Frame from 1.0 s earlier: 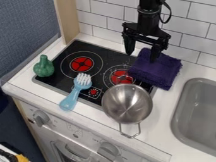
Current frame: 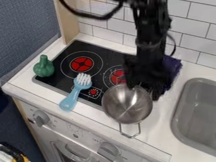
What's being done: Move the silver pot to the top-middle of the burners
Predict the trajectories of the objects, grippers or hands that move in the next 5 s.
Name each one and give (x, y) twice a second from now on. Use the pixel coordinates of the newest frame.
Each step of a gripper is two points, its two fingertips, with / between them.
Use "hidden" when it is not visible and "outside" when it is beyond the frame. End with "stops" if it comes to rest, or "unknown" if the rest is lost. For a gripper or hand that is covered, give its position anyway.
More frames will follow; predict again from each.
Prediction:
silver pot: (127, 105) (136, 99) (140, 100) (139, 90) (141, 74) (130, 51) (107, 43) (103, 49) (105, 50) (110, 52) (110, 52)
black robot gripper: (131, 88)/(155, 100) (140, 109)/(162, 125) (148, 119)/(159, 127) (150, 100)/(156, 105) (151, 73)/(156, 76) (142, 48)/(146, 51) (118, 40)/(123, 42) (115, 48)/(118, 50) (115, 51)/(122, 54) (117, 52)/(132, 57) (117, 51)/(136, 59)

